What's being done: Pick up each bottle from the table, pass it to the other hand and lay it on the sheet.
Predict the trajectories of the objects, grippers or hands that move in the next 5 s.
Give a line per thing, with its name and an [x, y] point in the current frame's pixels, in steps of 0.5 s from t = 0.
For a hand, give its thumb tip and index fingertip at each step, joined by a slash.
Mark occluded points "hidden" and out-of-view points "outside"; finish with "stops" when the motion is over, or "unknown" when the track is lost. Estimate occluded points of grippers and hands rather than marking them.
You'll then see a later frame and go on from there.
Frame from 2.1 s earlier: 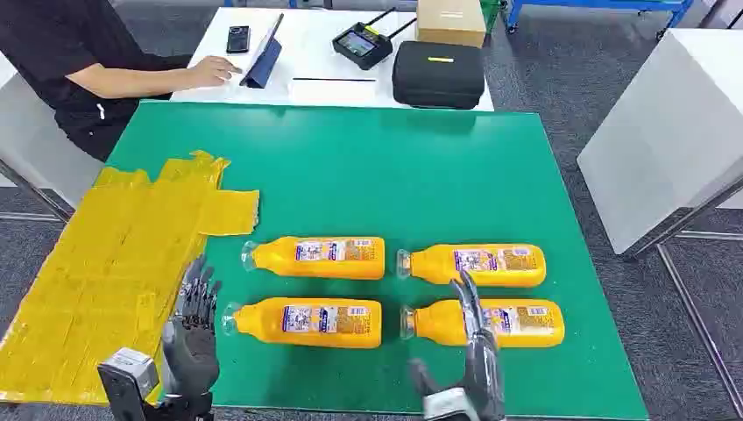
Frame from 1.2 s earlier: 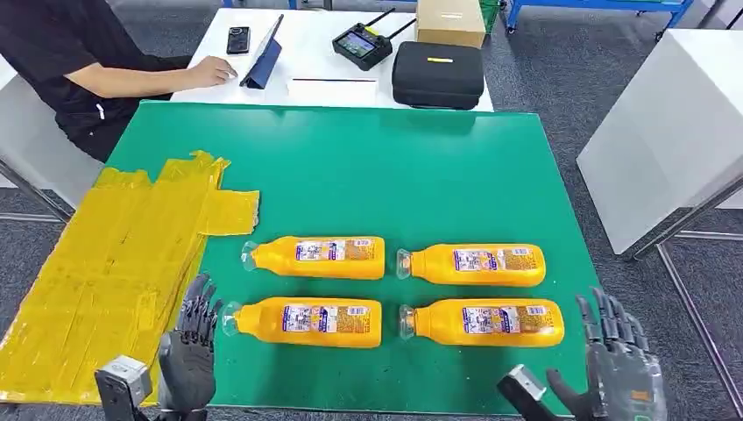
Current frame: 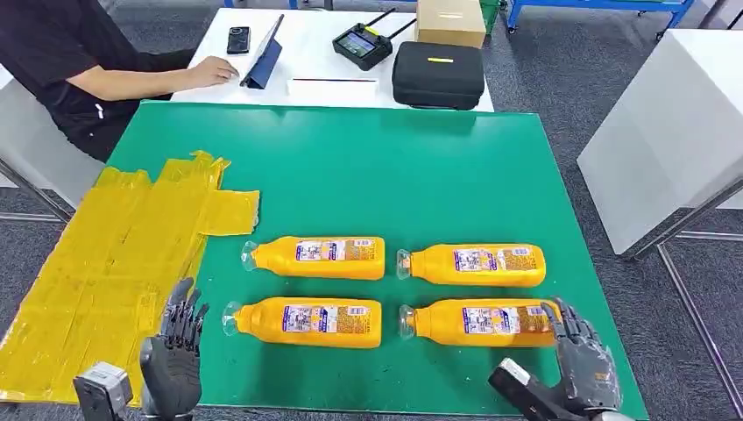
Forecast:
orange detergent bottle: [488, 323] [488, 323] [488, 323] [488, 323] [481, 309] [484, 315] [457, 301] [423, 283] [329, 239] [257, 246] [233, 263]
orange detergent bottle: [476, 265] [476, 265] [476, 265] [476, 265] [472, 262] [470, 252] [469, 248] stops
left robot hand: [149, 341]/[187, 279] [147, 343]/[187, 283] [153, 345]/[193, 287] [149, 349]/[189, 292] [142, 359]/[183, 305] [140, 369]/[181, 317] [182, 353]/[189, 292] [234, 330]/[200, 258] [275, 297]/[226, 210] [285, 284]/[242, 199] [272, 271]/[228, 203]
right robot hand: [528, 379]/[543, 304] [522, 378]/[533, 302] [511, 365]/[528, 297] [490, 365]/[499, 293] [470, 340]/[479, 284] [477, 340]/[481, 292] [440, 330]/[466, 288] [392, 319]/[447, 283] [324, 283]/[356, 239] [285, 294]/[280, 227] [263, 302]/[254, 233]
person's hand: [228, 66]/[238, 76] [228, 66]/[238, 76] [214, 60]/[225, 71] [202, 35]/[209, 47] [210, 59]/[217, 70] [214, 65]/[221, 75] [214, 64]/[221, 74] [214, 60]/[221, 71] stops

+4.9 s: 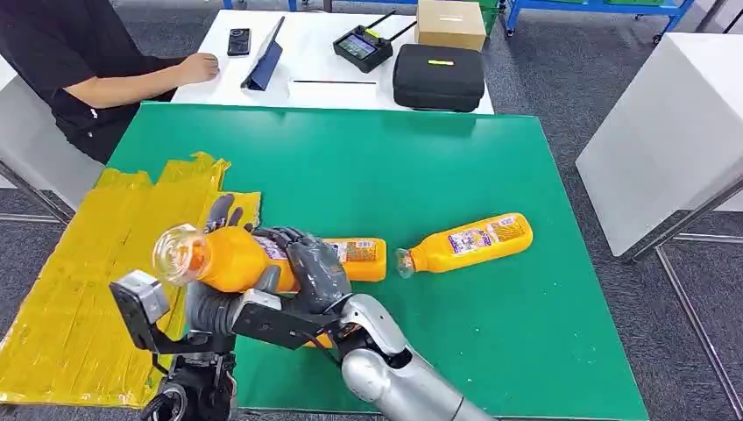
orange detergent bottle: [236, 261] [224, 273] [200, 277] [130, 277] [180, 288] [188, 286] [195, 283] [194, 292] [193, 301] [193, 311] [170, 293]
orange detergent bottle: [309, 322] [309, 322] [309, 322] [309, 322] [309, 322] [309, 322] [309, 322] [311, 326] [313, 330] [315, 334] [327, 248]
left robot hand: [274, 269]/[228, 195] [262, 278]/[230, 233] [241, 280]/[200, 236] [186, 301]/[156, 240] [216, 309]/[186, 237] [228, 308]/[200, 234] [232, 294]/[208, 228] [213, 285]/[193, 230] [193, 275]/[178, 233] [174, 265]/[164, 235] [223, 293]/[212, 237]
right robot hand: [265, 300]/[255, 230] [258, 312]/[246, 244] [269, 323]/[276, 240] [304, 374]/[304, 280] [323, 387]/[313, 306] [340, 380]/[330, 305] [334, 363]/[323, 286] [329, 364]/[323, 294] [324, 364]/[324, 302] [319, 365]/[324, 309] [319, 303]/[348, 243]
person's hand: [212, 56]/[218, 66] [212, 56]/[218, 66] [212, 56]/[219, 66] [212, 56]/[219, 66] [212, 56]/[219, 66] [212, 56]/[219, 66] [212, 56]/[219, 66] [195, 127]/[192, 147] [178, 198]/[164, 228] [160, 270]/[137, 309] [152, 270]/[123, 287]

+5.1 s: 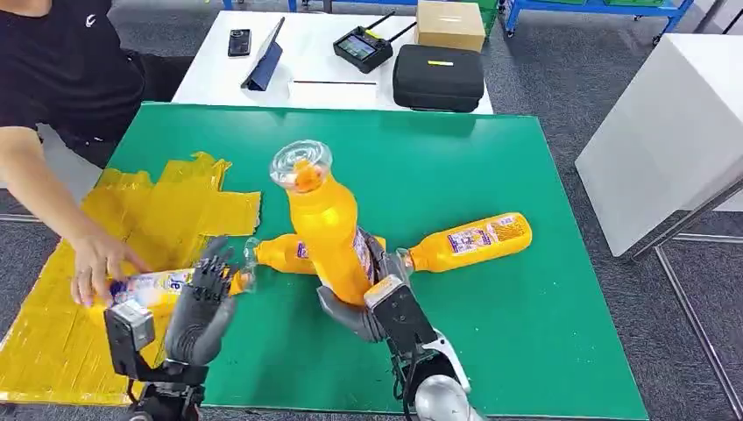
orange detergent bottle: [165, 290] [113, 195] [94, 111] [203, 76] stops
orange detergent bottle: [330, 230] [272, 249] [219, 268] [183, 288] [166, 288] [149, 287] [167, 278] [189, 264] [200, 267] [198, 263] [150, 202]
left robot hand: [232, 299]/[222, 237] [252, 294]/[228, 224] [262, 290]/[228, 217] [234, 291]/[209, 241] [215, 295]/[193, 240] [195, 299]/[178, 240] [207, 297]/[187, 236] [234, 293]/[201, 240] [233, 273]/[202, 229] [207, 264]/[190, 212] [177, 276]/[168, 208]
right robot hand: [319, 291]/[353, 230] [285, 304]/[299, 239] [253, 317]/[251, 249] [232, 334]/[221, 262] [257, 331]/[255, 253] [281, 328]/[290, 245] [313, 317]/[331, 236] [341, 311]/[363, 234] [346, 296]/[368, 225] [350, 278]/[368, 213] [351, 277]/[362, 223]
person's hand: [151, 270]/[121, 283] [119, 203]/[109, 221] [111, 141]/[118, 161] [200, 100]/[211, 113] [195, 92]/[206, 106] [191, 84]/[200, 99] [188, 79]/[196, 94] [180, 86]/[189, 100] [174, 147]/[172, 164] [168, 227]/[145, 246] [139, 198]/[124, 210]

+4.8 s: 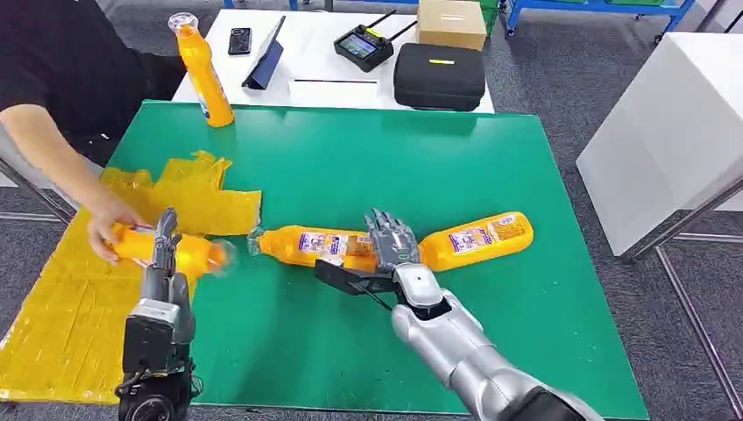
orange detergent bottle: [169, 250] [120, 131] [164, 76] stops
orange detergent bottle: [325, 249] [321, 252] [320, 250] [310, 217] [306, 198] [263, 216] [199, 234] [161, 262] [149, 277] [140, 277] [160, 263]
left robot hand: [182, 277]/[172, 209] [169, 275]/[161, 205] [162, 272]/[156, 203] [157, 262]/[149, 218] [167, 258]/[145, 226] [212, 261]/[176, 227] [236, 262]/[197, 230] [213, 270]/[179, 234] [204, 277]/[179, 242] [197, 275]/[170, 244] [178, 289]/[155, 232]
right robot hand: [352, 276]/[366, 216] [349, 279]/[357, 232] [348, 280]/[354, 235] [339, 271]/[353, 222] [335, 266]/[355, 215] [308, 283]/[321, 225] [265, 302]/[272, 236] [240, 327]/[240, 257] [234, 342]/[229, 268] [256, 347]/[258, 269] [298, 303]/[328, 227]
person's hand: [151, 229]/[121, 241] [120, 152]/[128, 164] [164, 107]/[181, 117] outside outside outside outside outside outside outside outside

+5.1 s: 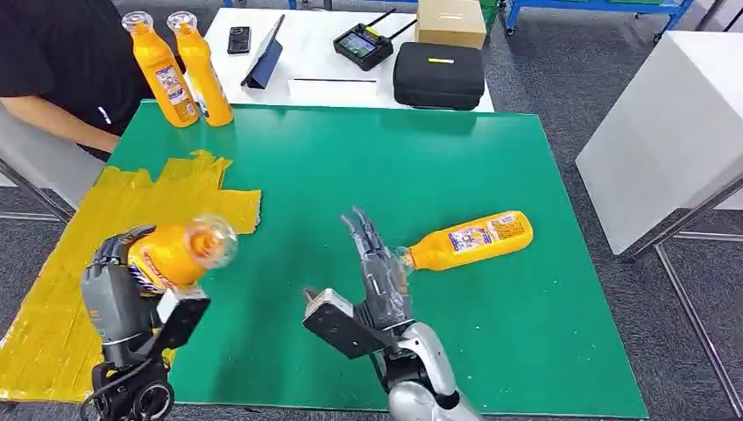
orange detergent bottle: [166, 261] [166, 264] [174, 290] [164, 295] [164, 295] [142, 229] [141, 177] [79, 84] [128, 73] stops
orange detergent bottle: [469, 243] [469, 243] [469, 243] [469, 243] [469, 243] [469, 243] [469, 243] [469, 243] [468, 244] [460, 248] [453, 252]
left robot hand: [174, 293]/[153, 229] [186, 291]/[160, 234] [200, 314]/[164, 259] [183, 322]/[142, 269] [91, 315]/[65, 256] [58, 337]/[31, 269] [41, 347]/[17, 274] [23, 346]/[6, 271] [14, 343]/[3, 265] stops
right robot hand: [306, 292]/[342, 216] [339, 273]/[361, 204] [418, 297]/[454, 230] [493, 329]/[532, 257] [551, 322]/[590, 255] [511, 298]/[543, 233] [499, 273]/[513, 208] [507, 258]/[522, 194] [507, 250]/[517, 190] [487, 259]/[495, 208] [467, 269]/[474, 226]
person's hand: outside outside outside [128, 104]/[136, 113] [158, 226]/[150, 245] [161, 188]/[151, 202] [142, 164]/[150, 185] [82, 99]/[101, 109] [133, 89]/[150, 96] [134, 106]/[149, 117] [136, 122]/[149, 137]

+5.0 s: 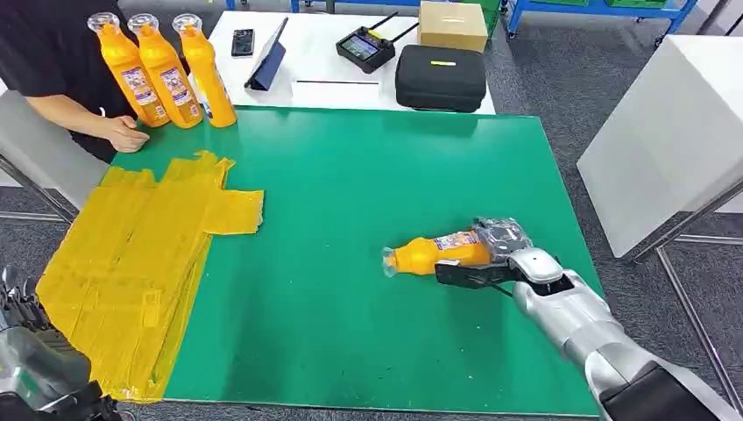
orange detergent bottle: [453, 252] [428, 249] [403, 247] [362, 244] [255, 252] [207, 264] [194, 272] [181, 276] [147, 273] [150, 277] [176, 293]
left robot hand: [12, 337]/[8, 268] [65, 327]/[81, 258] [118, 316]/[153, 249] [210, 324]/[192, 240] [257, 302]/[209, 226] [255, 292]/[207, 212] [237, 299]/[215, 241] [227, 297]/[192, 251] [195, 282]/[148, 252] [192, 288]/[163, 245] [207, 307]/[190, 250]
right robot hand: [467, 269]/[474, 226] [426, 283]/[450, 241] [385, 297]/[427, 257] [346, 301]/[389, 252] [267, 321]/[296, 265] [230, 337]/[253, 274] [227, 343]/[243, 277] [228, 342]/[244, 273] [257, 316]/[272, 241] [318, 282]/[308, 228] [346, 273]/[326, 229]

